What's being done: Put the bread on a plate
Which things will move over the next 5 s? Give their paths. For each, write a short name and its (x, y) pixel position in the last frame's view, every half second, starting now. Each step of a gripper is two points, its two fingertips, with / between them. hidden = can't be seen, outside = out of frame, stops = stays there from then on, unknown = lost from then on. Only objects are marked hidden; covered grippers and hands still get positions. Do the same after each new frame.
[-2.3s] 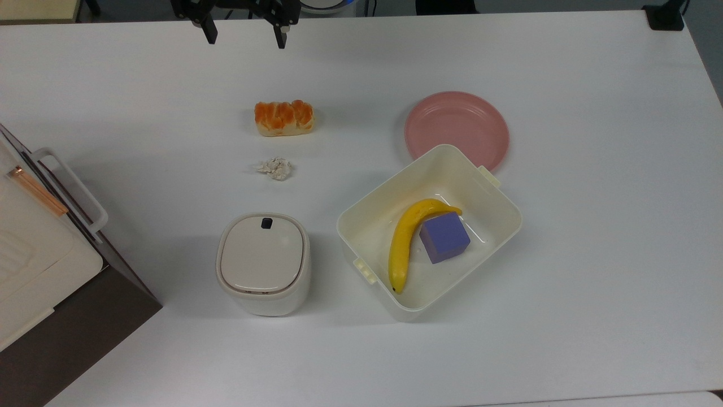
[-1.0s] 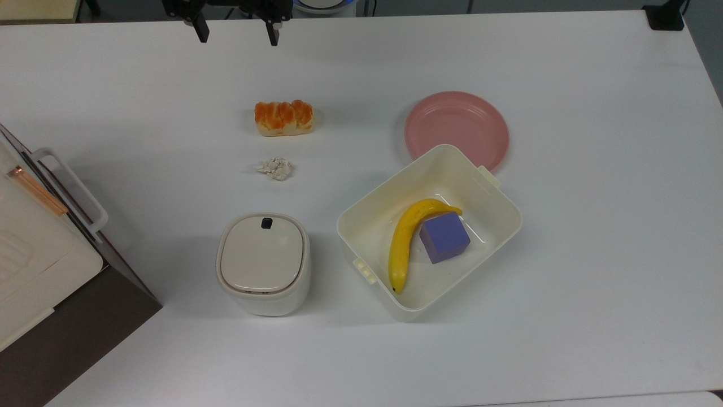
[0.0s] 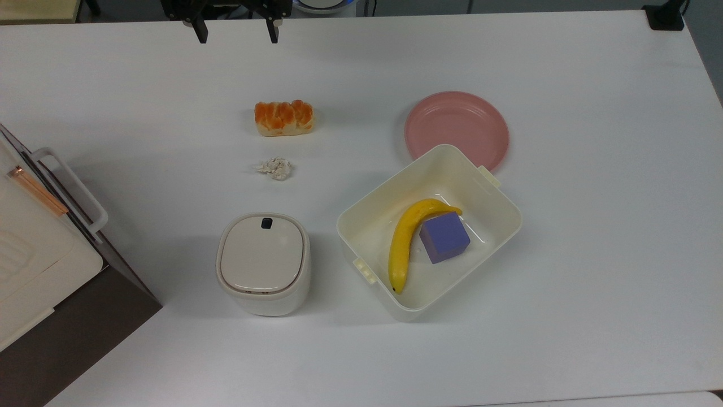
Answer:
gripper: (208, 38)/(272, 38) (208, 38)/(272, 36) (220, 33)/(282, 27) (237, 37)/(295, 30) (240, 40)/(296, 33) (252, 51)/(299, 40) (258, 71)/(295, 51) (254, 89)/(285, 67) (254, 106)/(281, 83) (260, 116)/(285, 92) (269, 118)/(286, 101)

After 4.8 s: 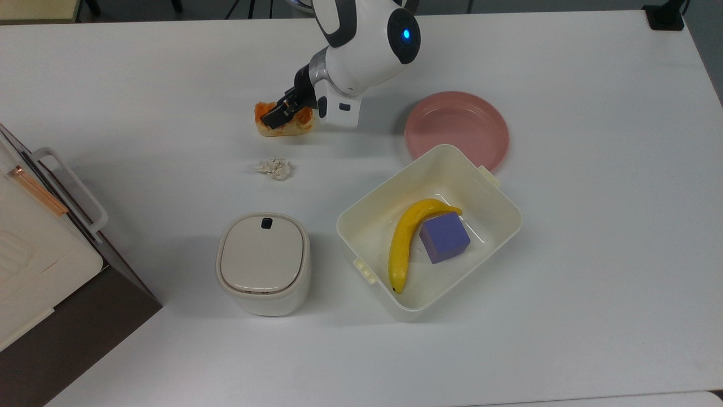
golden bread roll: (285, 119) (284, 119) (294, 105) (338, 74) (399, 74) (446, 102) (461, 127) (454, 136) stops
gripper: (266, 119)/(289, 96) (270, 117)/(280, 106) (282, 106)/(287, 102) (323, 64)/(327, 60) (392, 58)/(397, 56) (446, 102)/(452, 102) (452, 117)/(460, 117) (426, 112)/(462, 111) (346, 114)/(393, 114) (284, 90)/(337, 85) (228, 39)/(292, 39)

